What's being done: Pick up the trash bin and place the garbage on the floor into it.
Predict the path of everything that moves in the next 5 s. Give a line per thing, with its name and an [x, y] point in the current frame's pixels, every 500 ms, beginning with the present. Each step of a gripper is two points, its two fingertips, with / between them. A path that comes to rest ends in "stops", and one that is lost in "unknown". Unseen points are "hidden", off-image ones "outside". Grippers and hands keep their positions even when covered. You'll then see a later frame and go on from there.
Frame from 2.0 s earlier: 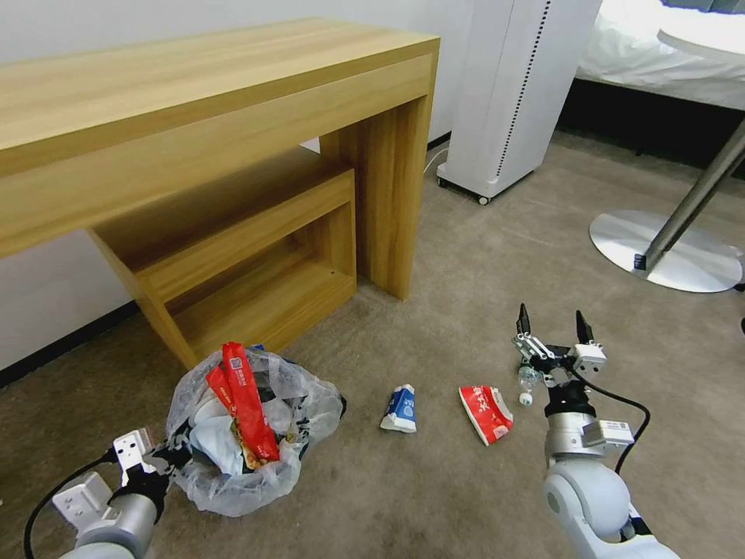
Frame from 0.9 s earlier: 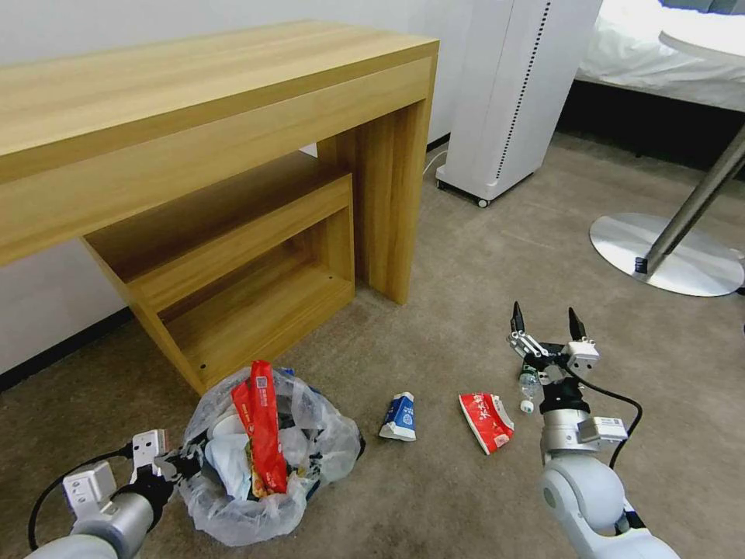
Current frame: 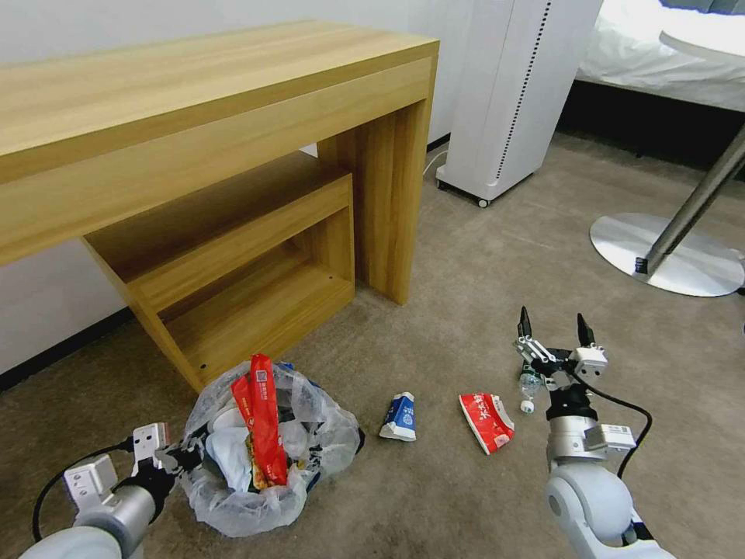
crushed blue and white paper cup: [398, 418] [398, 418] [398, 418] [398, 418] [399, 418] [400, 418] [400, 418] [424, 327] [332, 304] [287, 387] [257, 426]
robot's right gripper: [582, 317]/[526, 309] [565, 341]/[518, 322] [473, 384]/[437, 359] [427, 404]/[392, 386] [416, 414]/[383, 401] [405, 415]/[388, 410] [399, 413]/[399, 413] [425, 322]/[425, 322] [330, 308]/[330, 308] [272, 397]/[272, 397] [251, 423]/[250, 424]

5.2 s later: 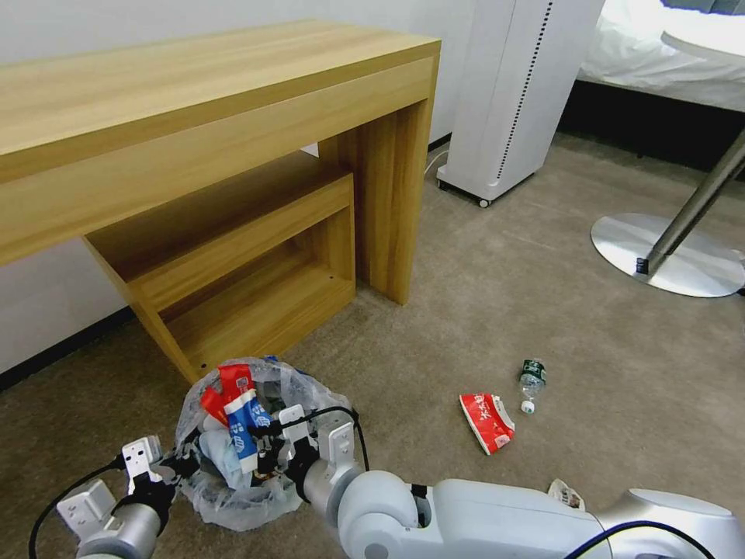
crushed blue and white paper cup: [249, 430] [255, 433] [262, 437] [266, 437] [266, 428] [270, 428] [271, 432] [269, 434] [265, 434] stops
flattened red paper cup: [487, 420] [487, 420] [487, 420] [487, 420] [487, 420] [487, 420] [479, 418] [448, 409] [424, 403] [420, 402] [421, 412]
small crumpled white wrapper: [566, 497] [566, 497] [566, 497] [566, 497] [566, 497] [566, 497] [557, 491] [527, 471] [503, 456] [499, 453] [502, 465]
robot's right gripper: [252, 429]/[252, 429] [265, 427]/[264, 428] [272, 413]/[241, 427] [297, 305]/[247, 328] [531, 204]/[478, 201] [600, 290]/[544, 277] [612, 312]/[553, 296] [606, 309]/[550, 292] [594, 306]/[540, 291] stops

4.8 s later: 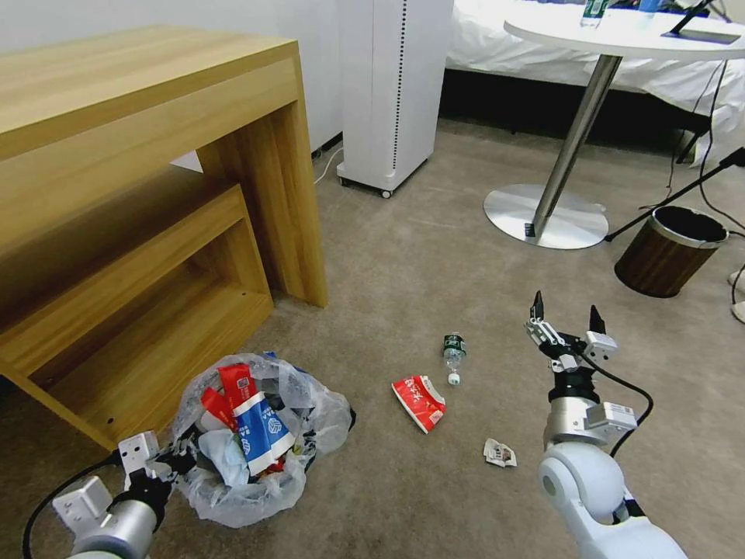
trash bin with plastic liner: [261, 439] [260, 439] [261, 439] [262, 434] [263, 429] [265, 426] [266, 423] [271, 424] stops
crushed blue and white paper cup: [263, 433] [262, 433] [263, 433] [264, 428] [266, 423] [267, 420] [269, 418] [274, 419] stops
flattened red paper cup: [420, 402] [421, 426] [421, 436] [421, 436] [420, 432] [420, 431] [421, 433] [420, 434] [422, 406] [362, 389] [285, 376]
small crumpled white wrapper: [499, 453] [506, 483] [508, 493] [508, 493] [508, 493] hidden hidden hidden hidden hidden hidden
robot's left gripper: [196, 427]/[197, 427] [196, 427]/[196, 427] [197, 426]/[197, 426] [198, 422]/[198, 422] [203, 418]/[203, 418] [203, 415]/[203, 415] [205, 414]/[205, 414] stops
robot's right gripper: [596, 309]/[542, 294] [593, 310]/[538, 296] [537, 357]/[491, 344] [496, 416]/[453, 416] [482, 424]/[443, 431] [462, 403]/[426, 417] [446, 408]/[421, 420] [441, 422]/[424, 430] [437, 415]/[437, 415] [372, 326]/[372, 326] [298, 356]/[298, 357]

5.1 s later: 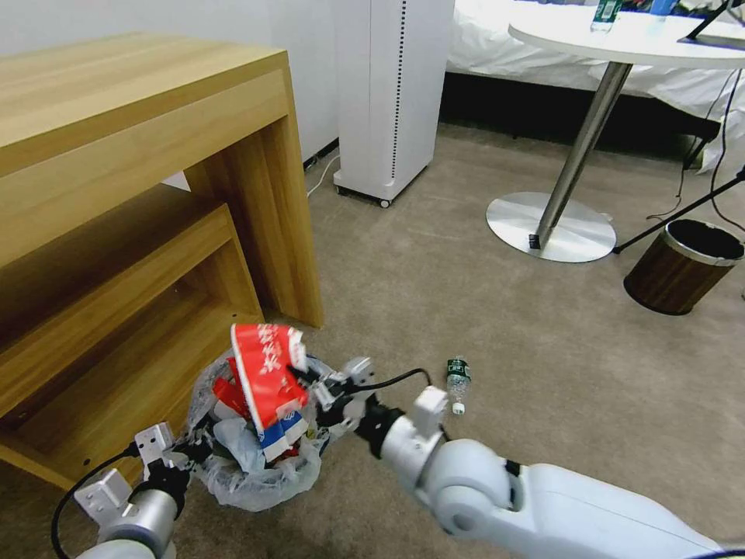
flattened red paper cup: [270, 374] [269, 393] [267, 412] [268, 421] stops
robot's right gripper: [291, 368]/[290, 368] [281, 410]/[281, 410] [291, 398]/[272, 408] [288, 352]/[246, 388] [412, 280]/[369, 287] [489, 372]/[447, 355] [517, 486]/[471, 463] [552, 517]/[503, 494] [537, 497]/[491, 485] [534, 495]/[499, 488] [522, 493]/[506, 490]

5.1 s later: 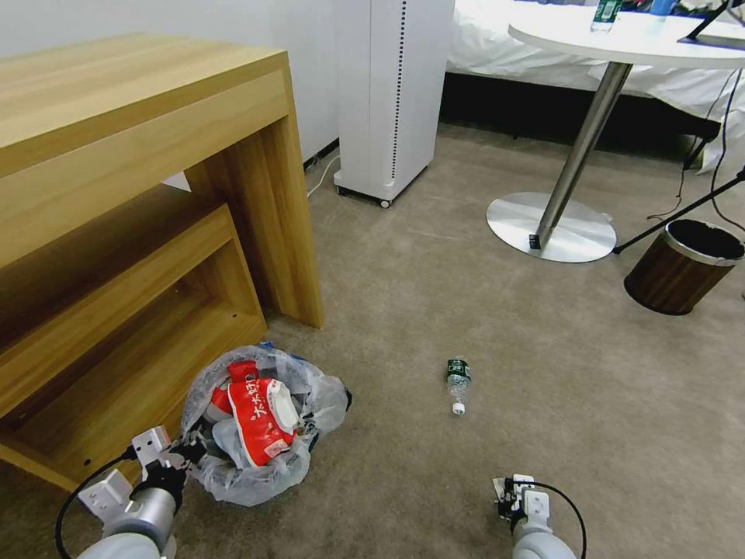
small crumpled white wrapper: [506, 490] [490, 453] [421, 405] [352, 358] [286, 373] [248, 417] [239, 426] [230, 435] [222, 442] stops
robot's right gripper: [520, 492]/[507, 490] [492, 450]/[492, 450] [412, 430]/[412, 430] [348, 367]/[348, 367] [272, 371]/[271, 371] [255, 416]/[255, 416] [240, 429]/[240, 430] [252, 415]/[226, 427] [271, 373]/[220, 400] [309, 289]/[261, 312] [501, 210]/[455, 213]

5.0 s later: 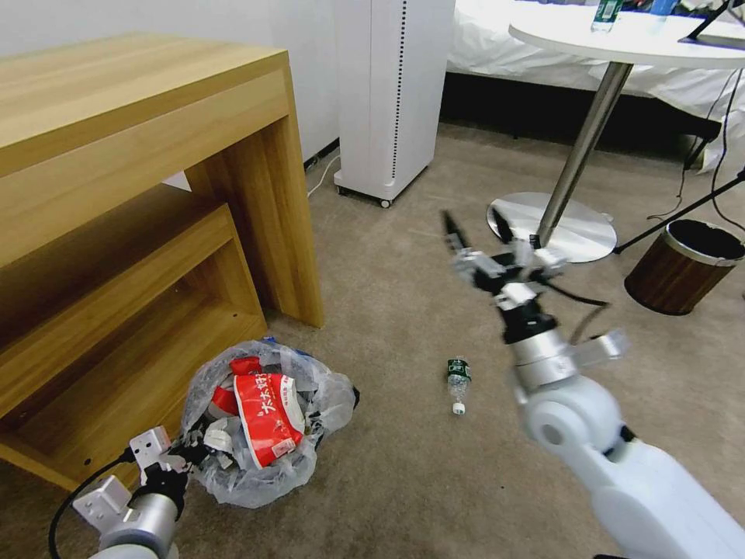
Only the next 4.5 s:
trash bin with plastic liner: [268, 423] [274, 425] [285, 423] [290, 427] [287, 429] [285, 432] stops
flattened red paper cup: [270, 418] [276, 420] [288, 420] [291, 423] [288, 426] [286, 428] stops
small crumpled white wrapper: [219, 438] [224, 439] [235, 437] [240, 439] [237, 441] [234, 444] stops
robot's left gripper: [204, 418]/[204, 418] [210, 416]/[210, 416] [224, 412]/[224, 412] [226, 416]/[226, 416] [223, 418]/[223, 418] [221, 423]/[221, 423] stops
robot's right gripper: [501, 210]/[455, 213] [618, 260]/[566, 249] [639, 307]/[579, 295] [635, 318]/[576, 306] [633, 314]/[574, 304] [633, 315]/[573, 305] [631, 312]/[571, 303] [626, 314]/[567, 304] [612, 317]/[556, 308] [511, 410]/[467, 397]

